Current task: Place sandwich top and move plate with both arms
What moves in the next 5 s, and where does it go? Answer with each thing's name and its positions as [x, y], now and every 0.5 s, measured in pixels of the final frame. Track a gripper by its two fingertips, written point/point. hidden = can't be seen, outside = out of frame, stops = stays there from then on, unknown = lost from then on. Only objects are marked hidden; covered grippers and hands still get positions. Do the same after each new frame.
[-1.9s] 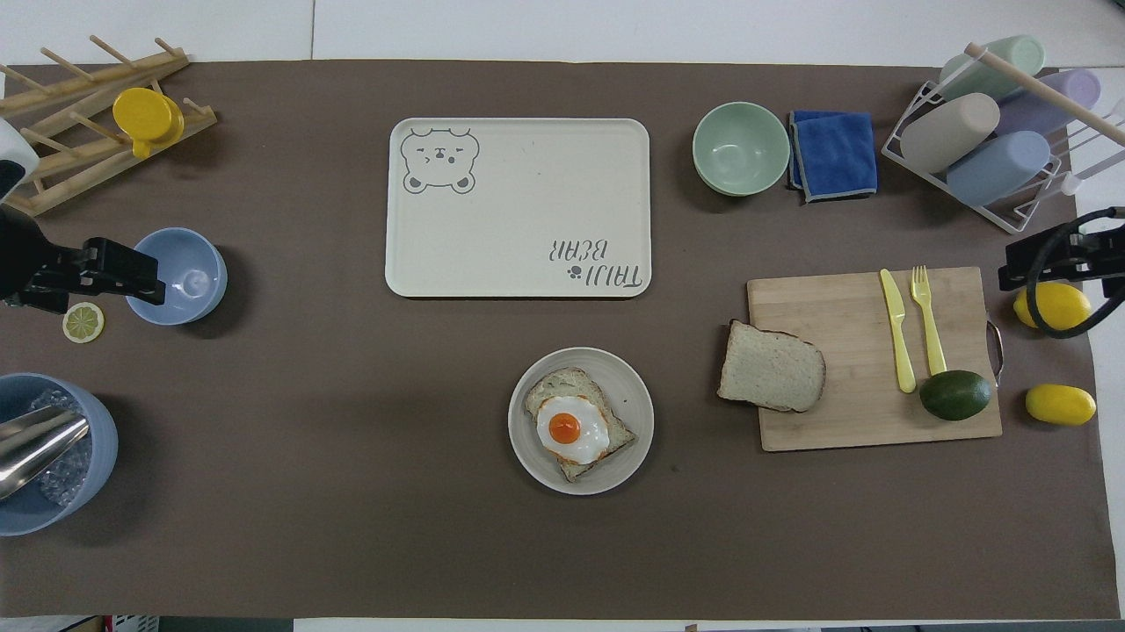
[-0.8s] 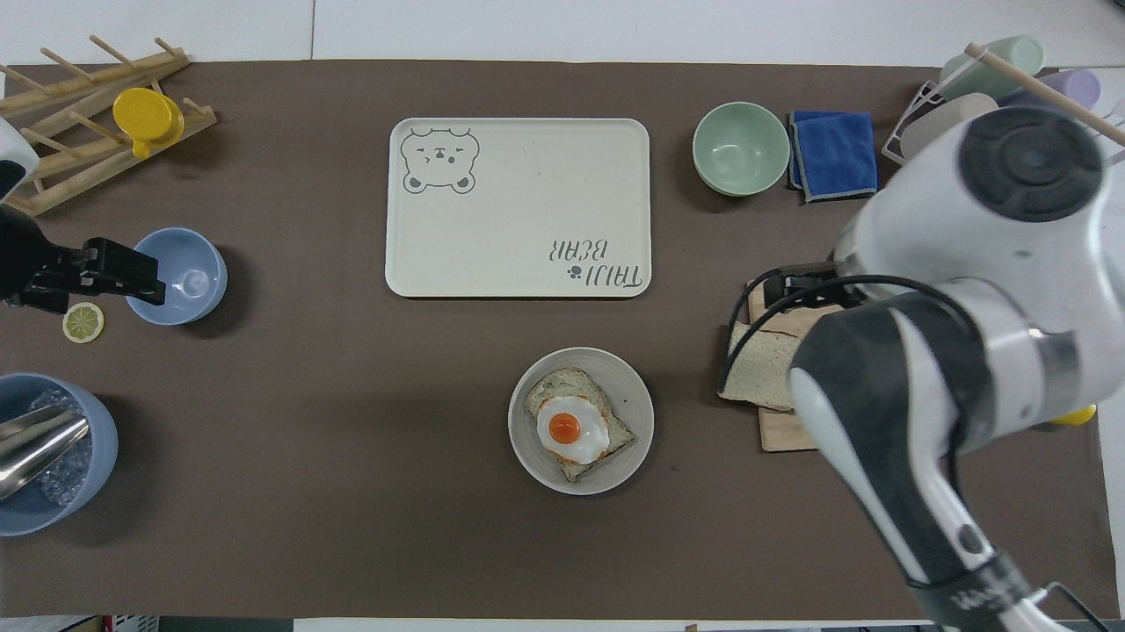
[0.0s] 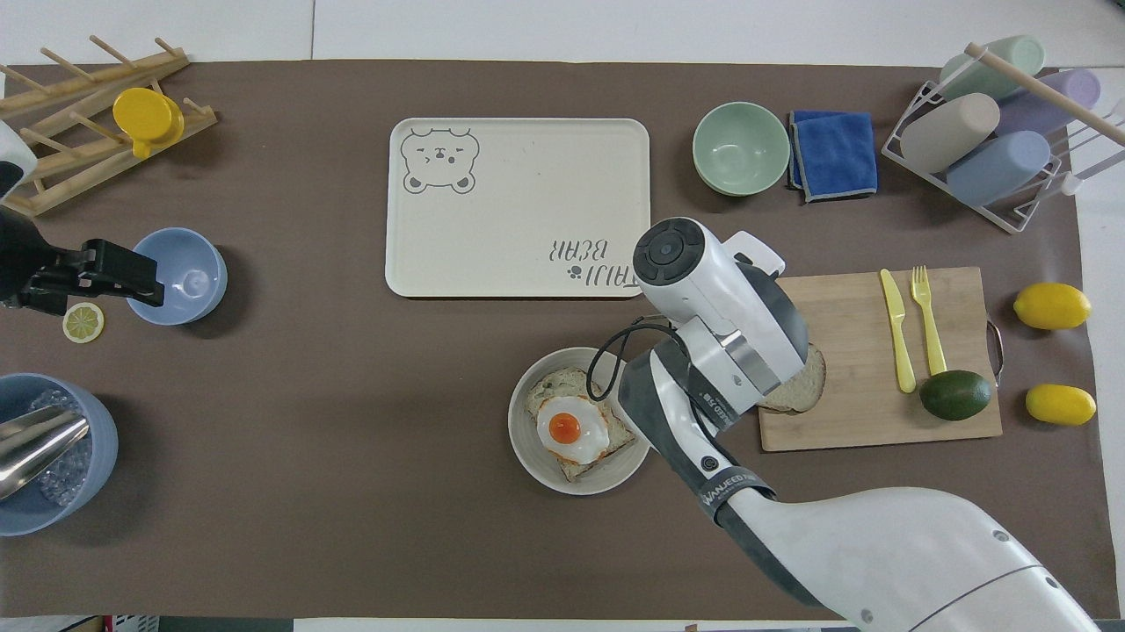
plain bread slice: [772, 367] [784, 372] [748, 378] [636, 401] [585, 408] stops
robot's left gripper: [152, 293]/[58, 303] [152, 293]/[59, 303] [152, 293]/[59, 303] [152, 293]/[59, 303] [150, 293]/[57, 303] [150, 293]/[57, 304] [220, 295]/[131, 311] [438, 364]/[371, 372] [506, 413]/[453, 417] [522, 416]/[480, 420] [532, 416]/[499, 420]
robot's right gripper: [769, 338]/[705, 340] [766, 361]/[729, 363] [740, 366]/[733, 366] [586, 397]/[581, 399] [555, 413]/[544, 415] [635, 322]/[563, 325] [933, 255]/[842, 245] [1073, 286]/[975, 285] [1067, 298]/[973, 300] [1088, 290]/[993, 288] [1090, 289]/[996, 287]

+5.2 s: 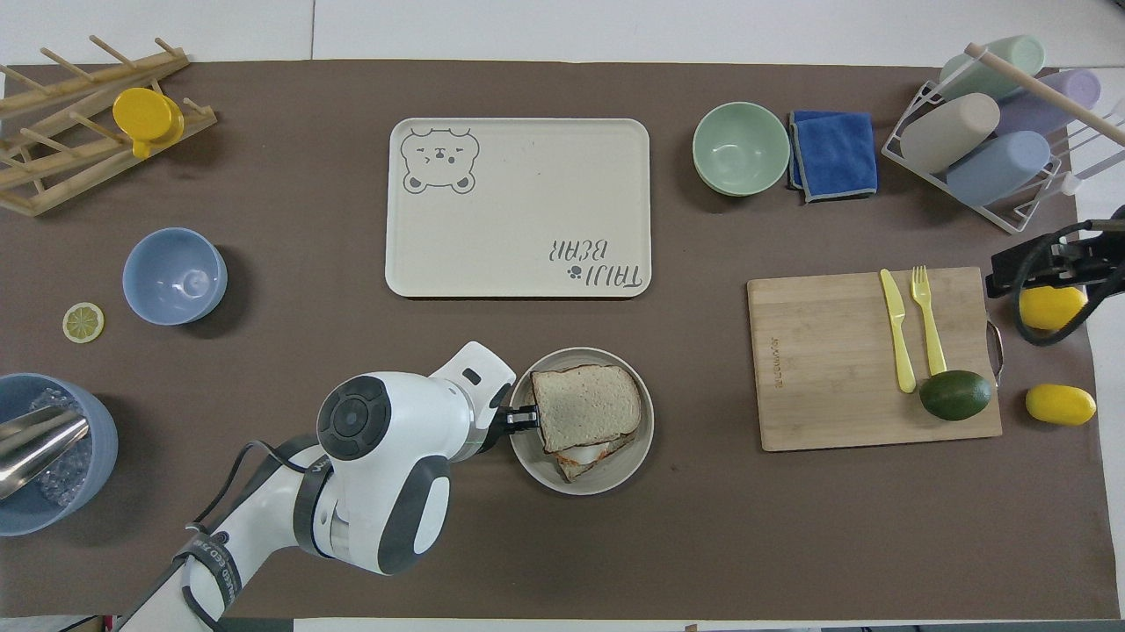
plain bread slice: [585, 406] [588, 398] [570, 365] [524, 257] [515, 218] [522, 221] [518, 207] stops
round white plate: [580, 420] [585, 415] [567, 383] [525, 279] [517, 239] [520, 240] [518, 228] stops
bread slice with fried egg: [577, 423] [581, 419] [565, 388] [524, 284] [515, 246] [518, 247] [517, 233] stops
robot's left gripper: [529, 416]/[504, 420] [518, 417]/[516, 417] [499, 390]/[497, 390] [448, 290]/[446, 291] [445, 241]/[443, 242] [453, 248]/[451, 248] [451, 236]/[449, 237] [457, 229]/[435, 236] [358, 215]/[300, 237] [214, 277]/[133, 290] [195, 318]/[109, 324]

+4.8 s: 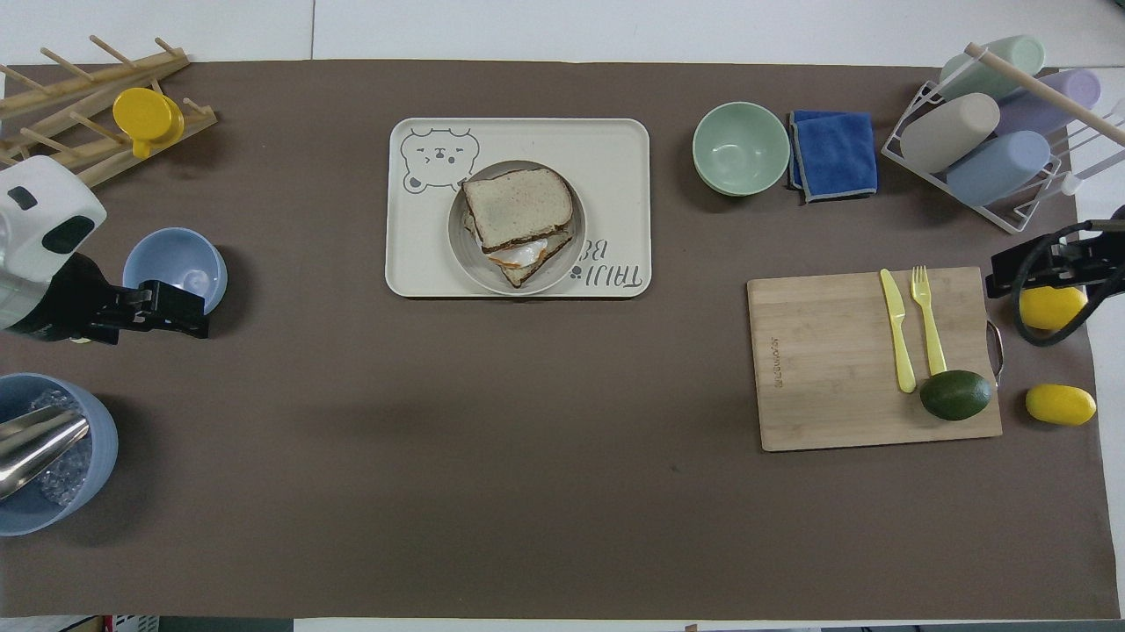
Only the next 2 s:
robot's left gripper: [197, 324]/[112, 331] [180, 313]/[91, 318] [174, 314]/[83, 318] stops

